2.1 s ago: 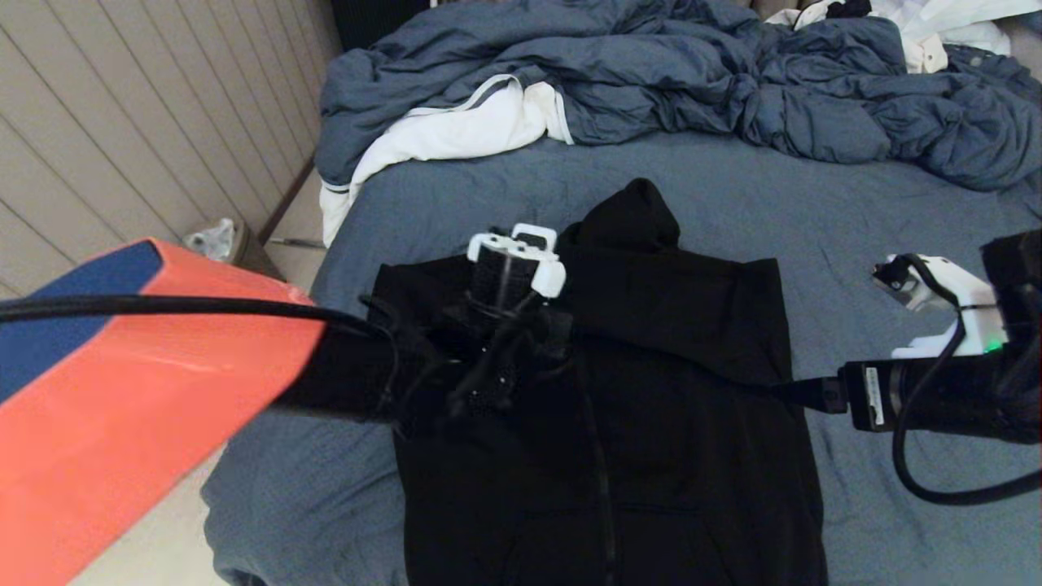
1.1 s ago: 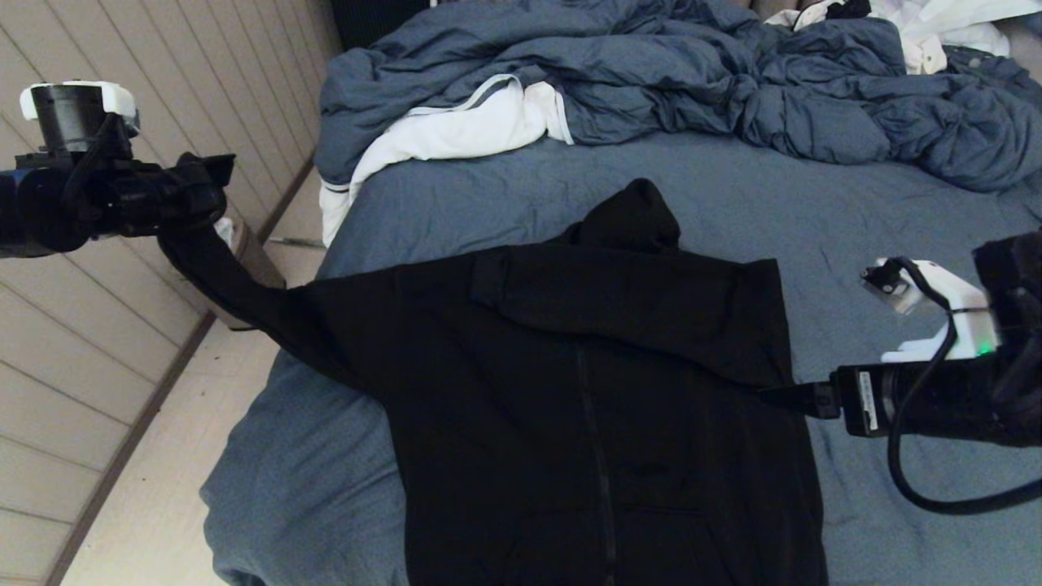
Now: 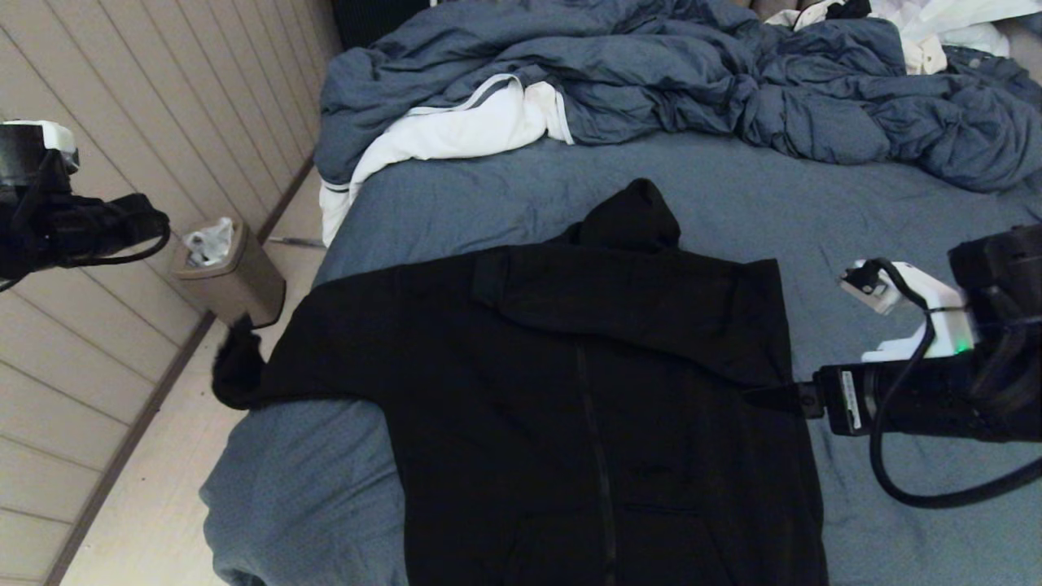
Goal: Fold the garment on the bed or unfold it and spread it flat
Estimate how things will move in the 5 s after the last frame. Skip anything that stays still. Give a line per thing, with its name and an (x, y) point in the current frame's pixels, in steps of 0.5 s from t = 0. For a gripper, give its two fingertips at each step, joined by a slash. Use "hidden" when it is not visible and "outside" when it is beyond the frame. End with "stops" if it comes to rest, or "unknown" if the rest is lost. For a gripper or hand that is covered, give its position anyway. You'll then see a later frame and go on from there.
robot's left gripper: (120, 236)/(166, 220) (84, 245)/(153, 219) (179, 295)/(184, 291) (216, 312)/(217, 311) (211, 327)/(212, 326) (209, 326)/(210, 325) (211, 330)/(212, 329) (213, 333)/(214, 332) (216, 335)/(217, 334) (220, 337)/(221, 336) (224, 339)/(225, 338)
robot's right gripper: (748, 407)/(826, 397) (747, 399)/(825, 389) (700, 328)/(773, 319) (590, 289)/(643, 281) (546, 310)/(548, 309) (514, 314)/(516, 314) (501, 301)/(509, 297) (485, 317)/(529, 299) (489, 305)/(544, 285) (504, 315)/(561, 297) (508, 321)/(565, 301)

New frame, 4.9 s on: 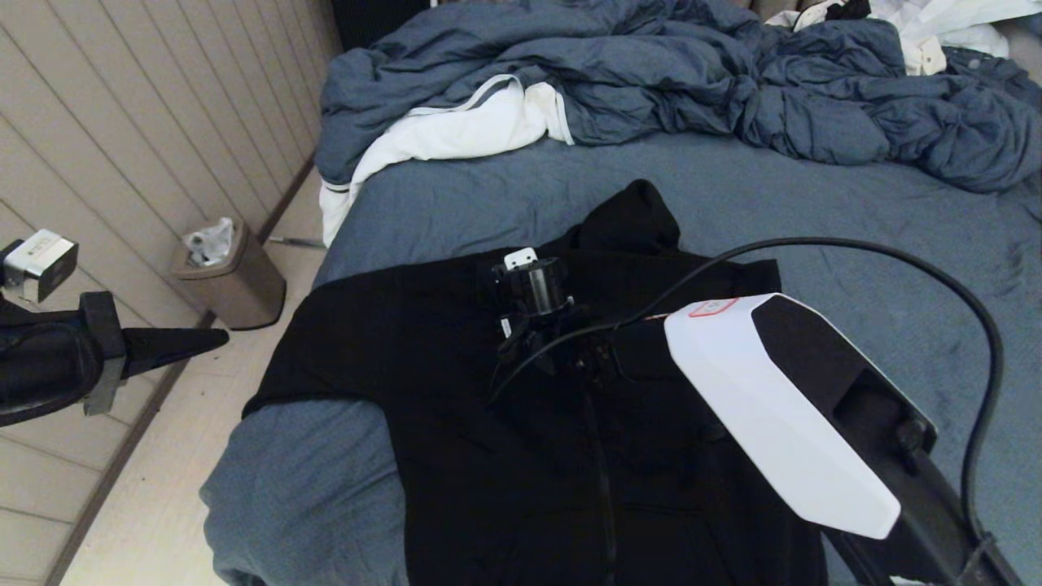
black zip hoodie: (583, 410) (583, 410) (583, 409) (584, 408) (586, 407) (594, 404) (602, 402) (607, 403) stops
robot's left gripper: (224, 339)/(225, 338) (225, 340)/(226, 339) (226, 341)/(227, 340) (227, 343)/(228, 342) (228, 345)/(228, 344) (228, 347)/(229, 346) (230, 349)/(231, 348) (236, 352)/(237, 351) stops
robot's right gripper: (508, 322)/(565, 302) (516, 313)/(574, 293) (536, 306)/(562, 297) (550, 285)/(554, 283) (635, 222)/(640, 221) (825, 208)/(832, 208) (946, 241)/(953, 242) (989, 268)/(996, 268) (999, 295)/(1006, 296) (1005, 305)/(1034, 310) (999, 309)/outside

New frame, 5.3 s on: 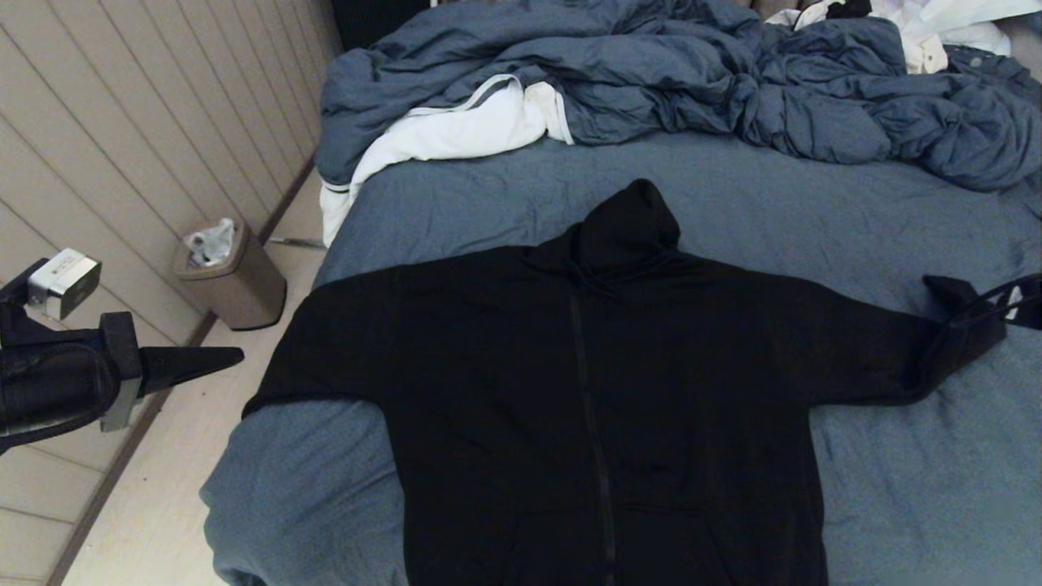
robot's left gripper: (239, 357)/(240, 356) (239, 357)/(240, 356) (242, 359)/(242, 358) (244, 359)/(245, 358) (244, 361)/(245, 360) (247, 361)/(248, 360) (250, 362)/(251, 361) (250, 342)/(250, 341) (261, 282)/(262, 281) (284, 322)/(285, 322) (281, 351)/(282, 350)
robot's right gripper: (998, 311)/outside (945, 320)/(1012, 332) (918, 313)/(999, 328) (937, 320)/(941, 320) (948, 332)/(951, 333) (1012, 376)/(1015, 376) outside (1007, 334)/(1010, 335) (875, 231)/(878, 231) (742, 182)/(745, 181) (681, 195)/(683, 194)

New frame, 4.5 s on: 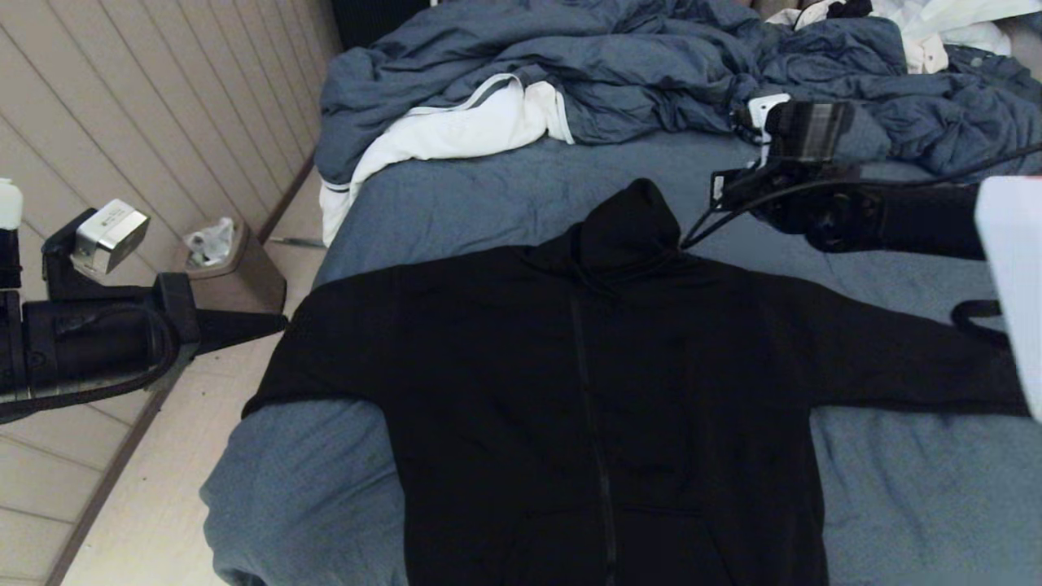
robot's left gripper: (284, 325)/(285, 324) (281, 352)/(282, 351) (288, 360)/(289, 359) (296, 362)/(297, 361) (297, 363)/(297, 363) (297, 364)/(298, 363) (299, 365)/(300, 364) (291, 350)/(292, 349) (283, 343)/(284, 342) (243, 328)/(244, 327) (216, 344)/(217, 343)
robot's right gripper: (736, 183)/(739, 183) (679, 195)/(681, 195) (666, 215)/(668, 215) (663, 236)/(665, 236) (665, 239)/(666, 239) (697, 224)/(700, 224) (746, 210)/(748, 210) (762, 204)/(764, 204) (768, 253)/(771, 254) (763, 263)/(765, 263) (695, 272)/(697, 272)

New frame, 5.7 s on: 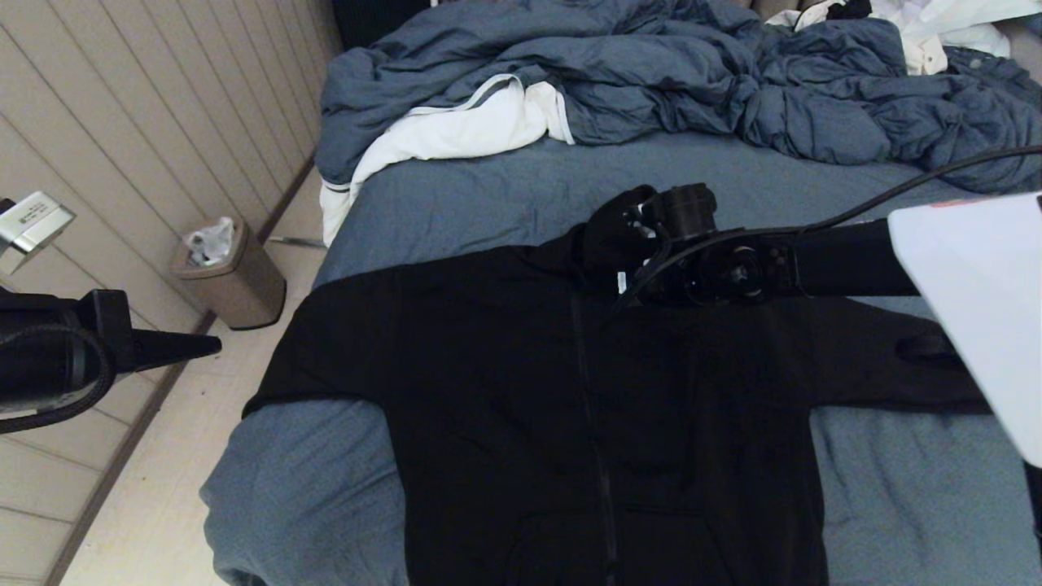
robot's left gripper: (214, 347)/(216, 347) (212, 359)/(213, 359) (223, 362)/(225, 362) (227, 347)/(229, 346) (215, 348)/(216, 347) (104, 372)/(106, 372) outside outside outside outside outside
robot's right gripper: (637, 291)/(639, 291) (623, 290)/(625, 289) (631, 256)/(633, 256) (660, 220)/(663, 220) (703, 189)/(705, 189) (737, 201)/(740, 201) (856, 299)/(860, 298) outside outside outside outside

